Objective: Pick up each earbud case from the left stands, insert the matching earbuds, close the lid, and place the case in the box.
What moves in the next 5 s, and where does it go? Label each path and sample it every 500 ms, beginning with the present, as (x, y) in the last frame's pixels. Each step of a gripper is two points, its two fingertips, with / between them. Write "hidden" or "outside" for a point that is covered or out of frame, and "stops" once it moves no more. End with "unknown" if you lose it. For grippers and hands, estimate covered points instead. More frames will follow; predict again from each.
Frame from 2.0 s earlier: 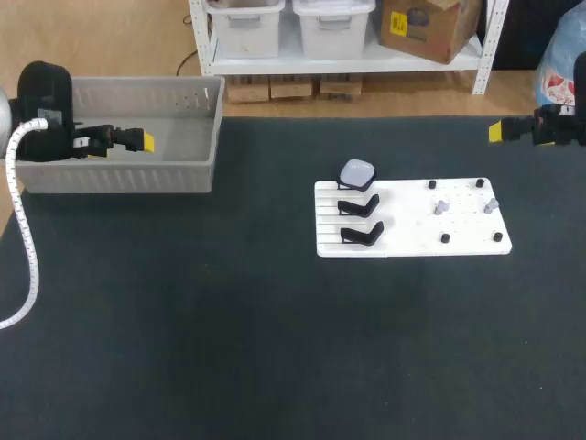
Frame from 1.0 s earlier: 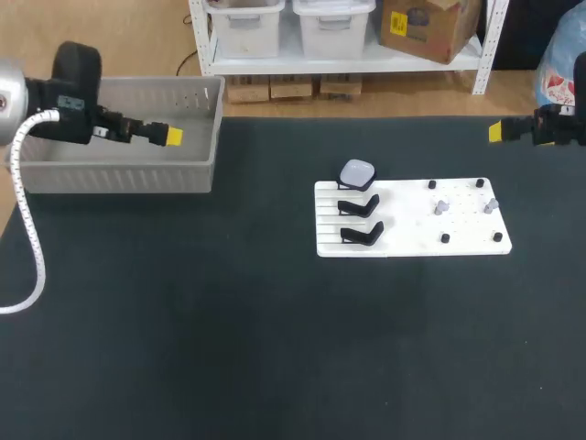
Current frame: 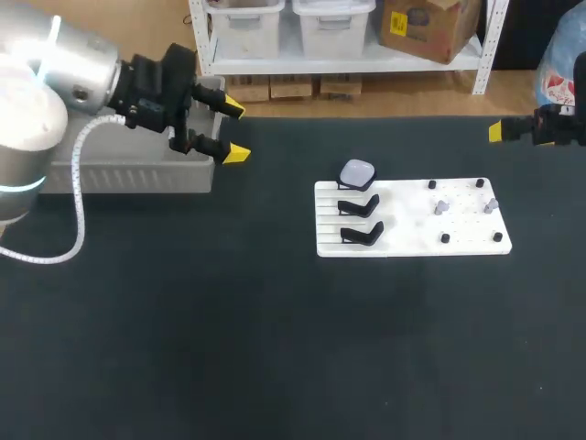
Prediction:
robot's left gripper: (241, 115)/(245, 154) (251, 129)/(254, 167) (285, 143)/(287, 180) (312, 153)/(313, 187) (327, 164)/(327, 187) (337, 166)/(337, 187) (346, 166)/(345, 186) (351, 167)/(350, 184) (353, 168)/(352, 183) (354, 171)/(354, 180) (353, 165)/(353, 174)

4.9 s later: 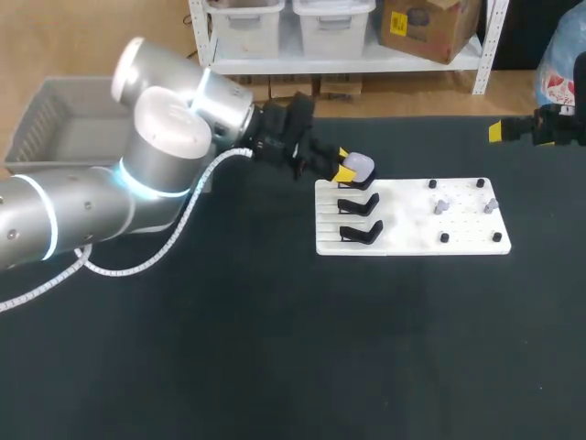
lavender earbud case: (358, 167) (357, 158) (353, 167) (356, 175) (360, 182) stops
robot's left gripper: (353, 166)/(353, 175) (355, 155)/(354, 164) (350, 163)/(348, 174) (352, 173)/(353, 185) (357, 181)/(357, 193) stops
robot's right gripper: (492, 136)/(533, 139) (492, 136)/(533, 139) (492, 136)/(533, 139) (492, 136)/(533, 139) (492, 136)/(533, 139) (471, 159)/(510, 158) (417, 202)/(457, 196) (377, 198)/(418, 196) (359, 194)/(397, 192) (364, 191)/(402, 191) (367, 184)/(406, 184)

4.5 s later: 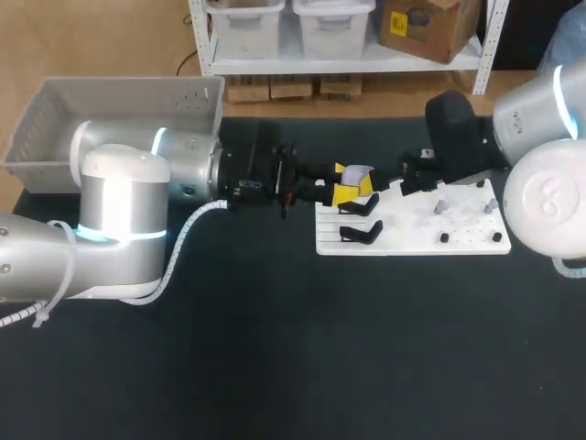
robot's right gripper: (364, 191)/(402, 191) (367, 184)/(406, 184) (382, 167)/(419, 154) (437, 185)/(475, 162) (486, 200)/(529, 171) (486, 211)/(532, 177) (480, 208)/(513, 192) (482, 210)/(504, 200) (484, 210)/(503, 202) stops

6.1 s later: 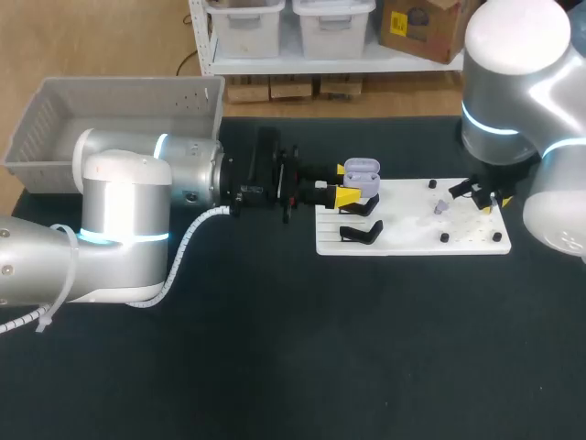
lavender earbud case: (362, 178) (362, 178) (362, 178) (363, 182) (366, 188) (367, 190) stops
lavender earbud: (493, 203) (482, 192) (455, 194) (427, 196) (404, 191) (390, 190) (378, 190) (370, 190) stops
robot's left gripper: (359, 181)/(359, 192) (359, 181)/(359, 192) (359, 181)/(359, 192) (359, 181)/(359, 192) (364, 189)/(364, 201) (365, 195)/(364, 207) stops
robot's right gripper: (489, 208)/(499, 204) (484, 191)/(495, 187) (443, 199)/(455, 197) (433, 202)/(445, 200) (398, 196)/(411, 197) (388, 192)/(401, 194) (383, 197)/(395, 199) (369, 192)/(381, 194) stops

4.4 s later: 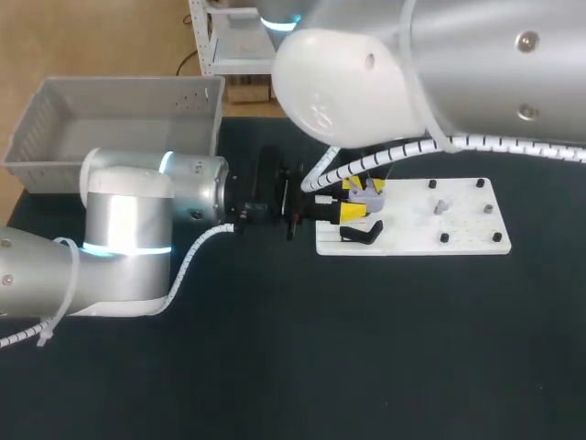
robot's right gripper: (369, 188)/(380, 189) (372, 188)/(383, 190) (367, 191)/(382, 193) (352, 198)/(404, 201) (417, 203)/(463, 214) (436, 197)/(467, 206) (435, 204)/(461, 211) (435, 207)/(458, 214) (437, 206)/(455, 212) (439, 206)/(451, 210) (438, 204)/(448, 207)

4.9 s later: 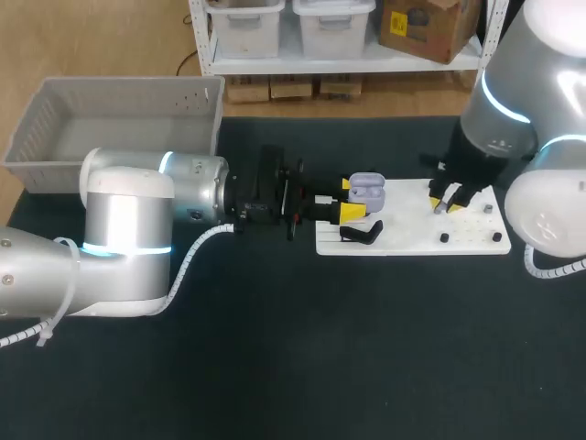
lavender earbud: (441, 207) (440, 185) (416, 177) (396, 175) (381, 179) (367, 182) (363, 184) (363, 186) (362, 188) stops
robot's right gripper: (438, 206)/(448, 209) (438, 185)/(448, 188) (419, 162)/(431, 163) (379, 178)/(391, 178) (374, 176)/(386, 175) (359, 182)/(370, 180) (355, 184)/(366, 182) (355, 186)/(366, 183) (355, 187)/(366, 184) (333, 184)/(368, 178) (357, 145)/(415, 147)

